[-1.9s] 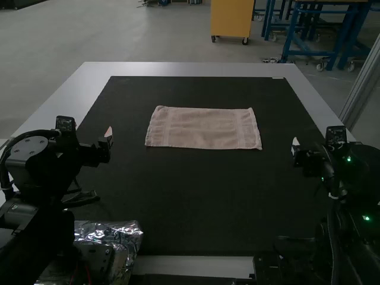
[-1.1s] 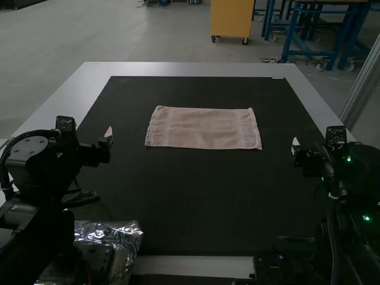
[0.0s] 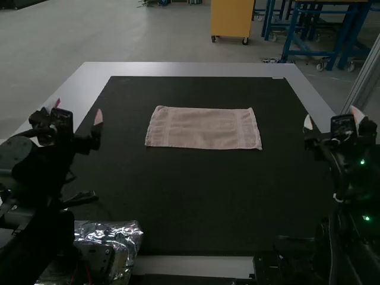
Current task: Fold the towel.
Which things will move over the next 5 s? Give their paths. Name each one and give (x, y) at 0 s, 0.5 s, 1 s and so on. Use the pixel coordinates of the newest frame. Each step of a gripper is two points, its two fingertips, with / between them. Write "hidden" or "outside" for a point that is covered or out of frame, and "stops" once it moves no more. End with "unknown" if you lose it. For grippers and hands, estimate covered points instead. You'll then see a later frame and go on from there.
robot's left gripper: (59, 105)/(97, 113) (49, 66)/(90, 75) (101, 106)/(127, 111) (112, 107)/(137, 110) (122, 115)/(145, 116) (131, 114)/(152, 116) (135, 115)/(156, 116) (138, 115)/(158, 116) (140, 116)/(158, 117) (152, 117)/(152, 117) (152, 114)/(152, 114)
robot's right gripper: (313, 120)/(352, 111) (320, 78)/(360, 74) (289, 114)/(316, 114) (269, 117)/(293, 117) (255, 120)/(276, 118) (250, 121)/(269, 119) (247, 119)/(266, 117) (245, 116)/(264, 114) (246, 119)/(262, 117) (252, 119)/(252, 119) (255, 114)/(255, 114)

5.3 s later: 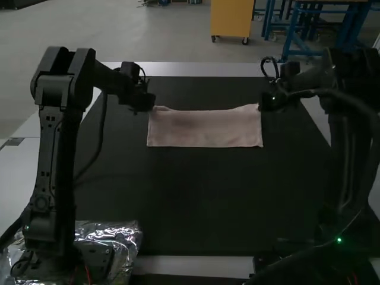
pink towel: (205, 127) (205, 131) (204, 135) (203, 139) (203, 139) (203, 139) (214, 136) (217, 135) (209, 136) (202, 136) (197, 135)
robot's left gripper: (151, 109)/(151, 109) (147, 114)/(147, 114) (144, 125)/(144, 125) (130, 142)/(152, 142) (128, 125)/(150, 124) (128, 126)/(150, 124) (127, 121)/(149, 119) (125, 114)/(148, 112) (123, 116)/(146, 115) (117, 116)/(141, 115) (113, 116)/(137, 115)
robot's right gripper: (258, 107)/(258, 107) (263, 112)/(263, 112) (263, 130)/(263, 130) (254, 140)/(273, 140) (256, 129)/(275, 128) (249, 139)/(267, 137) (258, 140)/(258, 140) (264, 123)/(264, 123) (225, 129)/(225, 129) (203, 127)/(203, 127) (186, 127)/(186, 127)

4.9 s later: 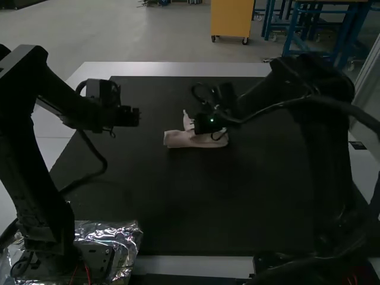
robot's left gripper: (113, 116)/(137, 115) (113, 116)/(137, 116) (112, 117)/(137, 116) (111, 109)/(136, 108) (107, 99)/(133, 98) (95, 68)/(126, 69) (47, 36)/(88, 38) outside/(43, 40) (11, 58)/(61, 58) (72, 110)/(106, 114) (77, 130)/(108, 129)
robot's right gripper: (189, 129)/(189, 129) (177, 133)/(184, 131) (186, 112)/(186, 112) (190, 128)/(190, 128) (190, 138)/(190, 138) (210, 58)/(230, 58) (279, 31)/(309, 32) (335, 49)/(371, 50) (326, 70)/(369, 69) (310, 109)/(347, 110) (301, 141)/(335, 139)

